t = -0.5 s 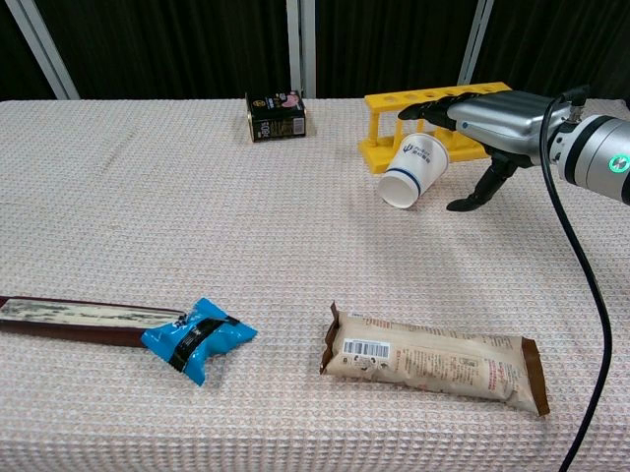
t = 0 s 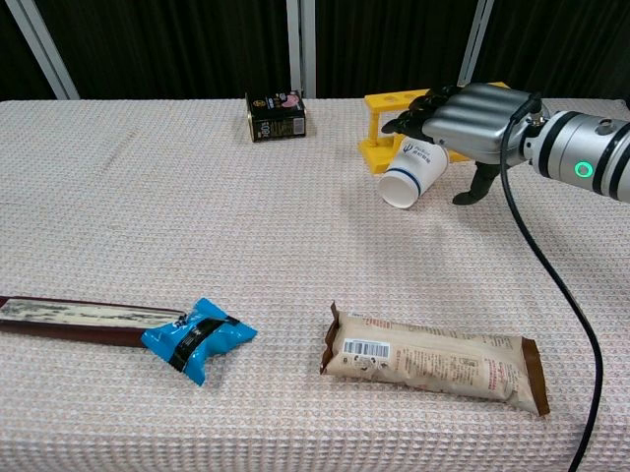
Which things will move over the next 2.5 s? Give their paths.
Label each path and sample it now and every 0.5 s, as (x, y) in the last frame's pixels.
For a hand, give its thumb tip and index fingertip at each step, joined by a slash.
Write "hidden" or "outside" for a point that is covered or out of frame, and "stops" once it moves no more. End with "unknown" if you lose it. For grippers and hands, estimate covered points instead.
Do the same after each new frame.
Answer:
white paper cup with blue stripe: (414, 170) (414, 170) (399, 164) (390, 190) (386, 200) (386, 200)
five-fingered robot hand: (455, 201)/(383, 129) (420, 199)/(369, 171) (387, 194)/(361, 144) (386, 194)/(390, 147) (420, 191)/(406, 105) outside

